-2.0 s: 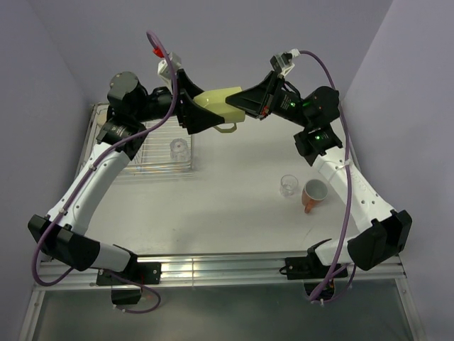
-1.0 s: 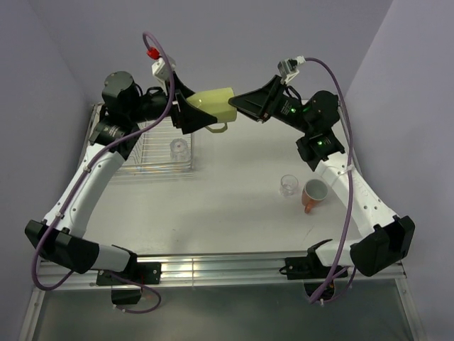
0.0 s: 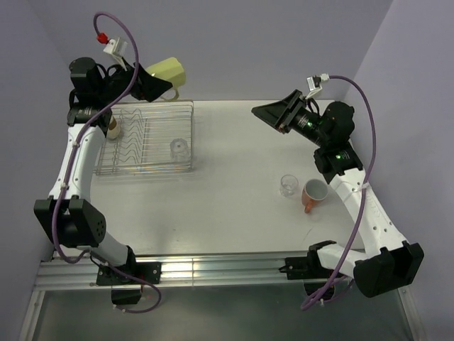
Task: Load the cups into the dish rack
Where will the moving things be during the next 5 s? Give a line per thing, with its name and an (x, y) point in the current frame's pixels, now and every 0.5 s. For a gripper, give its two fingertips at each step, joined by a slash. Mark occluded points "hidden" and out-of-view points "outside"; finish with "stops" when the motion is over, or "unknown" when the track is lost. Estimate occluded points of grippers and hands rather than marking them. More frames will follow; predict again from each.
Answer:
yellow-green mug: (166, 75) (156, 79) (153, 86) (157, 96) (162, 103) (169, 108) (174, 116) (177, 125) (178, 129) (179, 132) (180, 133)
robot's left gripper: (157, 78)/(171, 83) (141, 78)/(160, 85) (141, 87)/(158, 96) (143, 95)/(159, 104) (150, 101)/(165, 112) (156, 107)/(172, 116) (163, 111)/(179, 121) (165, 119)/(180, 130) (167, 124)/(182, 135) (168, 127)/(183, 138) (170, 128)/(185, 138)
robot's right gripper: (253, 108)/(256, 111) (252, 115)/(256, 118) (247, 118)/(250, 120) (245, 120)/(248, 123) (244, 121)/(247, 124) (243, 123)/(246, 125) (243, 123)/(246, 126) (243, 124)/(246, 126) (243, 124)/(245, 126) stops

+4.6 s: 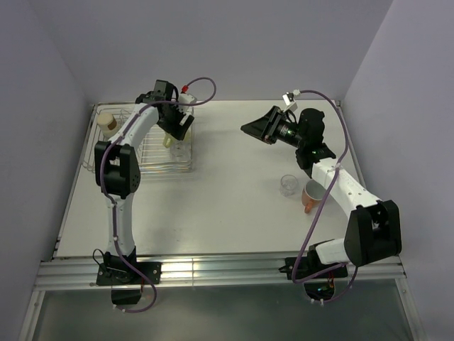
robot's left gripper: (168, 128)/(183, 139) (171, 128)/(186, 138) (171, 127)/(186, 138) (171, 128)/(186, 138) (171, 126)/(188, 137) (173, 119)/(191, 130) (170, 111)/(188, 122) (168, 116)/(187, 127) (170, 122)/(187, 132) (173, 119)/(187, 127) (172, 118)/(188, 127)
robot's right gripper: (242, 127)/(245, 129) (242, 127)/(245, 130) (240, 129)/(243, 131) (240, 130)/(243, 132) (239, 131)/(242, 134) (238, 132)/(241, 135) (236, 133)/(240, 135) stops

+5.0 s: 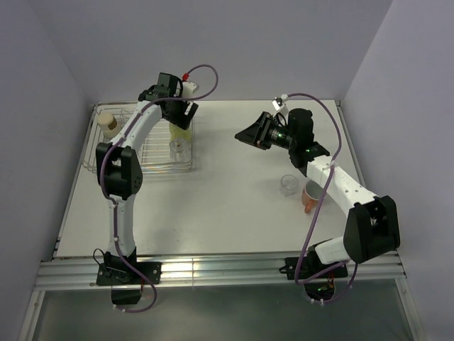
clear glass: (289, 185) (289, 185) (289, 185) (289, 185) (289, 185) (289, 185) (289, 185) (289, 185) (274, 170) (217, 141) (202, 129)
robot's left gripper: (172, 118)/(188, 127) (169, 116)/(186, 125) (170, 114)/(188, 123) (166, 98)/(186, 108) (170, 87)/(196, 92) (194, 128)/(219, 134) (176, 146)/(202, 149) (168, 150)/(194, 151) (169, 149)/(195, 149) (180, 131)/(195, 130) (196, 129)/(202, 129)
robot's right gripper: (235, 136)/(239, 138) (235, 136)/(239, 139) (236, 137)/(240, 139) (237, 135)/(242, 137) (263, 137)/(270, 139) (281, 171)/(289, 173) (281, 182)/(287, 183) (281, 183)/(284, 184) (272, 165)/(272, 165) (215, 135)/(215, 135) (203, 121)/(203, 121)

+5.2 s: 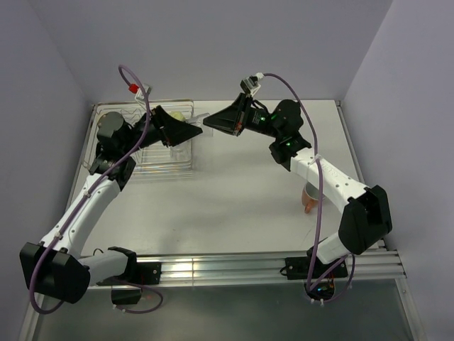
clear glass: (199, 126) (201, 127) (197, 124) (154, 111) (109, 119) (105, 134) (102, 139) (107, 143) stops
robot's left gripper: (196, 128)/(201, 128) (196, 128)/(199, 128) (194, 127)/(198, 126) (145, 98)/(155, 92) (95, 129)/(105, 119) (94, 136)/(105, 127) (95, 141)/(105, 133) (101, 148)/(110, 140) (99, 150)/(113, 138) (96, 146)/(111, 132) (104, 124)/(121, 111)
robot's right gripper: (204, 120)/(204, 120) (206, 122)/(206, 122) (209, 121)/(209, 122) (234, 117)/(238, 120) (248, 130)/(254, 133) (249, 136)/(255, 138) (248, 137)/(255, 139) (249, 137)/(255, 139) (249, 137)/(255, 139) (249, 137)/(255, 139) (259, 143)/(266, 146)

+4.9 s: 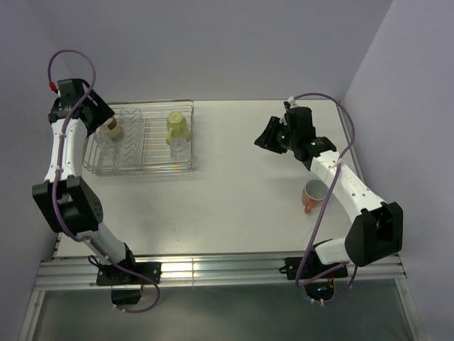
salmon-pink mug: (314, 195) (314, 195) (314, 195) (313, 195) (305, 186) (262, 157) (215, 127) (203, 122) (197, 124) (194, 125) (191, 126)
robot's left gripper: (96, 129)/(112, 115) (158, 141)/(178, 137) (167, 158)/(185, 157) (167, 158)/(186, 158) (169, 159)/(187, 159) (178, 152)/(193, 152) (179, 132)/(191, 129) (185, 126)/(194, 123) (189, 126)/(193, 123) (188, 127)/(191, 124) (184, 129)/(189, 123)
robot's right gripper: (256, 142)/(262, 144) (295, 159)/(302, 162) (303, 179)/(310, 183) (302, 184)/(310, 189) (304, 188)/(305, 188) (258, 138)/(259, 138) (213, 117)/(213, 118) (205, 114)/(205, 114) (200, 116)/(200, 117) (196, 117)/(196, 118) (195, 115)/(196, 118)

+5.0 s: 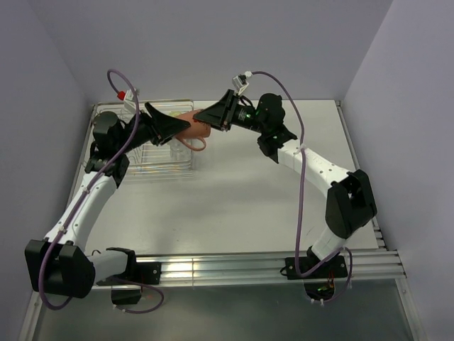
salmon-pink mug: (191, 126) (170, 117) (142, 98) (143, 118) (152, 123) (153, 129) stops
robot's left gripper: (184, 129)/(188, 123) (161, 120)/(167, 112) (128, 99)/(143, 92) (132, 116)/(149, 112) (141, 120)/(158, 117) (143, 125)/(159, 122) (143, 124)/(159, 121) (143, 124)/(160, 121) (143, 125)/(161, 121) (143, 122)/(162, 118) (143, 121)/(162, 117)
robot's right gripper: (195, 115)/(196, 118) (227, 112)/(231, 116) (244, 122)/(249, 125) (245, 128)/(251, 130) (245, 128)/(251, 130) (244, 129)/(250, 131) (243, 130)/(249, 132) (243, 130)/(249, 132) (242, 131)/(248, 134) stops

